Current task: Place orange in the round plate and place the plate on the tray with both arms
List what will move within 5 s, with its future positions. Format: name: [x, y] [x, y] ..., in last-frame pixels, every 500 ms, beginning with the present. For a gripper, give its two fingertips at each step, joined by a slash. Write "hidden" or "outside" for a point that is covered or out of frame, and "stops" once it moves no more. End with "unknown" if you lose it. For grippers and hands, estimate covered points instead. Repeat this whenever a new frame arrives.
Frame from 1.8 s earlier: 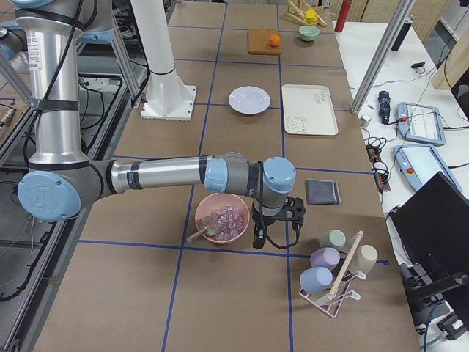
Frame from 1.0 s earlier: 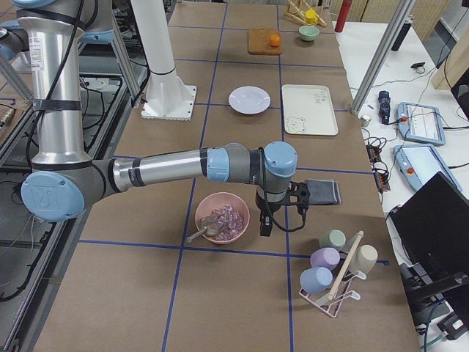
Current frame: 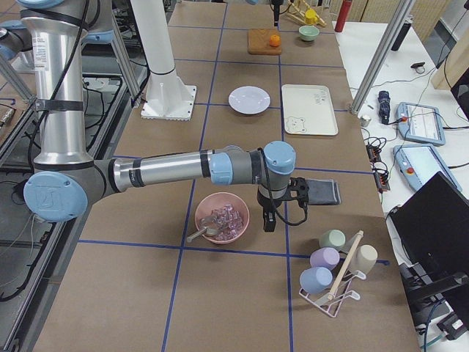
orange: [274, 40] [274, 40] [274, 40] [274, 40] [274, 44] [274, 52] [273, 60] [267, 72] [258, 85] [251, 96] [250, 97]
robot's left gripper: [275, 19]/[275, 26] [276, 32]/[277, 39] [276, 33]/[277, 41] [273, 37]/[274, 44] [272, 39]/[273, 46] [277, 40]/[277, 46] [276, 54]/[278, 59] [257, 77]/[260, 83] [252, 91]/[255, 98] [248, 95]/[251, 103] [247, 95]/[250, 103]
robot's right gripper: [265, 204]/[267, 228] [265, 204]/[267, 228] [265, 206]/[267, 230] [266, 206]/[267, 230] [266, 206]/[267, 230] [265, 203]/[267, 227] [265, 199]/[266, 223] [266, 197]/[268, 221] [266, 195]/[269, 219] [267, 195]/[269, 218] [269, 191]/[272, 214]

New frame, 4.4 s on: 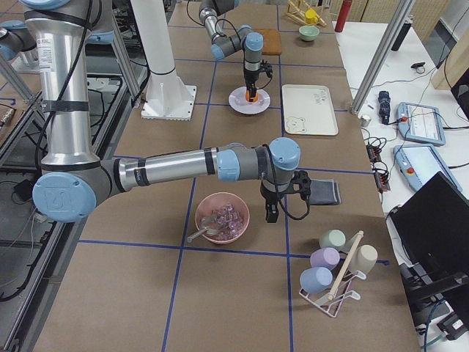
robot's left gripper: [249, 95]/[252, 102] [248, 96]/[250, 103] [252, 84]/[255, 93] [273, 53]/[274, 61] [283, 31]/[283, 40] [285, 25]/[284, 35] stops
robot's right gripper: [267, 195]/[269, 218] [267, 193]/[270, 216] [276, 171]/[279, 193] [278, 134]/[279, 153] [272, 112]/[269, 130] [259, 98]/[255, 115] [254, 97]/[250, 114] [253, 101]/[248, 117] [252, 98]/[248, 114] [251, 98]/[247, 113] [250, 100]/[248, 106]

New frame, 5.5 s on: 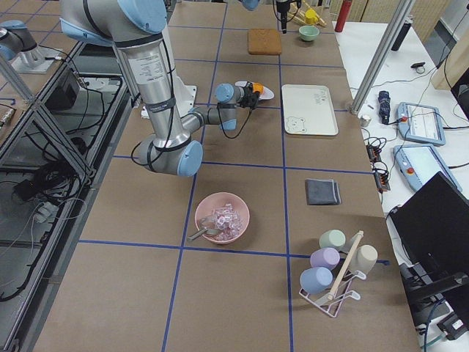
orange: [256, 89] [276, 83] [300, 85] [312, 92] [312, 98] stops
round white plate: [254, 91] [272, 83] [296, 86] [308, 94] [307, 100] stops
robot's left gripper: [285, 25]/[284, 34] [284, 26]/[284, 35] [285, 26]/[284, 35] [285, 26]/[284, 35] [285, 26]/[285, 36] [285, 26]/[285, 35] [288, 16]/[286, 26] outside outside outside outside
robot's right gripper: [253, 96]/[253, 98] [267, 88]/[267, 89] [292, 90]/[292, 90] [306, 97]/[306, 98] [302, 104]/[300, 108] [295, 103]/[289, 117] [288, 127]/[285, 141] [286, 171]/[291, 190] [267, 212]/[276, 236] [256, 229]/[261, 255] [255, 231]/[258, 257]

